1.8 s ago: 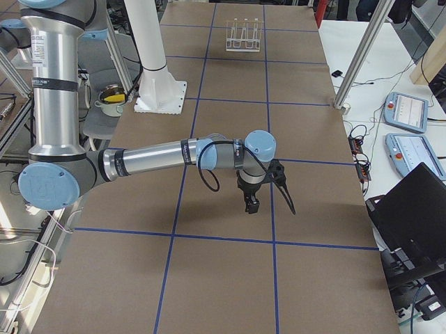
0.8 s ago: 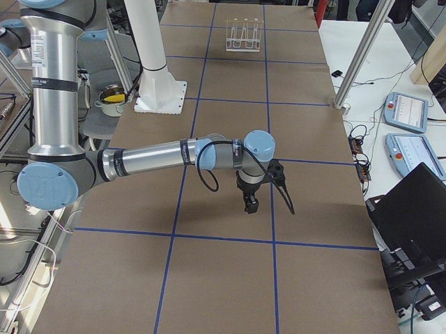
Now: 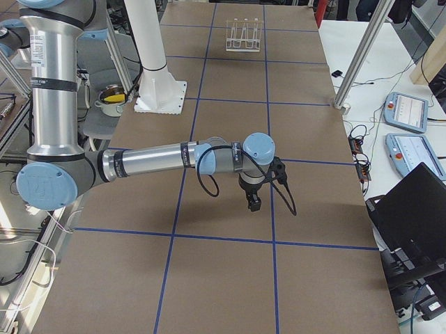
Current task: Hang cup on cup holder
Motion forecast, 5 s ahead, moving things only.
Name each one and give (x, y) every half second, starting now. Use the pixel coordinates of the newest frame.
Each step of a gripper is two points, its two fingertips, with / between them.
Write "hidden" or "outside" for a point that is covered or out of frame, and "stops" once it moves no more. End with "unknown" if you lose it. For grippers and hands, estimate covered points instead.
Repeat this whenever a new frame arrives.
light blue cup: hidden (251, 167) (251, 167) (251, 167) (251, 167) (251, 167) (251, 165) (253, 153) (257, 137) (265, 115) hidden
robot's left gripper: outside/(249, 0) outside/(249, 0) outside/(249, 0) outside/(249, 0) outside/(249, 0) outside/(248, 0) outside outside outside (259, 1)/(259, 4) (261, 14)/(263, 13)
robot's right gripper: (243, 184)/(250, 206) (248, 178)/(258, 199) (255, 159)/(260, 179) (254, 158)/(258, 177) (254, 158)/(257, 176) (253, 162)/(256, 178) (253, 167)/(254, 173) (255, 159)/(255, 159) (258, 142)/(258, 143) (262, 116)/(262, 117) (257, 101)/(257, 102)

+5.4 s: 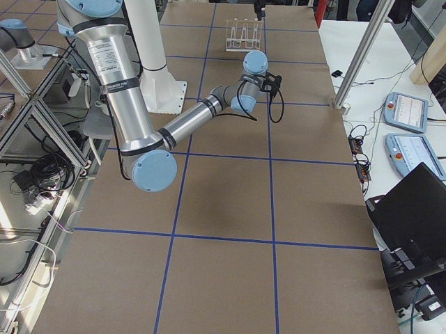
light blue cup: hidden hidden hidden (251, 52) (250, 45) (246, 37) (242, 34) (238, 33) (234, 31) stops
robot's left gripper: (259, 21)/(262, 18) (253, 33)/(258, 26) (252, 40)/(258, 31) (249, 40)/(257, 28) (246, 41)/(254, 27) (240, 39)/(249, 25) (237, 38)/(246, 23) (233, 35)/(243, 20) (230, 36)/(240, 21) (227, 36)/(237, 21) (225, 36)/(235, 21)
robot's right gripper: (254, 92)/(253, 93) (251, 82)/(251, 83) (247, 71)/(246, 72) (247, 60)/(246, 61) (246, 52)/(245, 53) (241, 44)/(240, 45) (236, 42)/(236, 43) (232, 41)/(231, 42) (230, 40)/(229, 40) stops

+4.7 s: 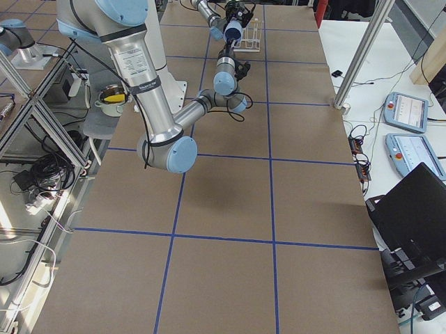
light blue cup: (233, 31) (232, 30) (231, 29) (239, 28) (256, 27) (266, 18) (275, 9) (273, 9) (269, 11) (262, 18) (260, 20)
robot's left gripper: (226, 36)/(236, 21) (225, 36)/(234, 22) (225, 35)/(232, 22) (228, 33)/(235, 20) (251, 30)/(255, 19) (270, 12)/(272, 6) (273, 6)/(274, 5) (272, 2)/(274, 5) (266, 5)/(268, 9) (260, 12)/(261, 17) (258, 14)/(259, 19)
robot's right gripper: (229, 39)/(228, 40) (228, 39)/(227, 39) (228, 37)/(227, 40) (235, 40)/(228, 56) (251, 58)/(249, 77) (265, 92)/(266, 111) (273, 131)/(278, 151) (271, 156)/(278, 176) (270, 175)/(277, 196) (266, 183)/(274, 204) (268, 178)/(278, 198)

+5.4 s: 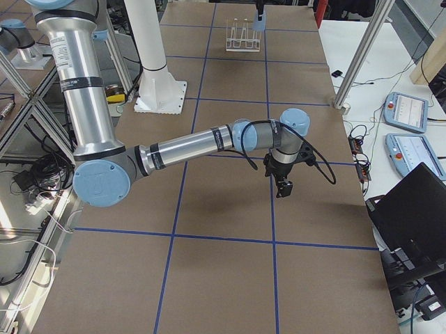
light blue cup: (259, 22) (257, 26) (255, 29) (253, 34) (253, 38) stops
robot's left gripper: (257, 16)/(258, 21) (255, 19)/(257, 24) (253, 23)/(254, 29) (252, 25)/(253, 31) (252, 23)/(253, 31) (256, 15)/(255, 22) outside/(263, 5) outside outside stops
robot's right gripper: (268, 177)/(278, 196) (267, 176)/(278, 196) (267, 175)/(277, 194) (267, 174)/(277, 193) (267, 173)/(277, 192) (269, 168)/(280, 187) (271, 161)/(282, 180) (268, 163)/(277, 182) (262, 171)/(269, 191) (260, 180)/(266, 200) (255, 189)/(259, 210)

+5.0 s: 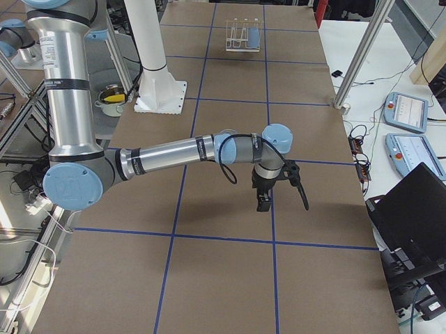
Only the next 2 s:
robot's right gripper: (255, 188)/(259, 210) (254, 191)/(258, 214) (250, 192)/(253, 215) (247, 195)/(249, 217) (246, 195)/(249, 218)

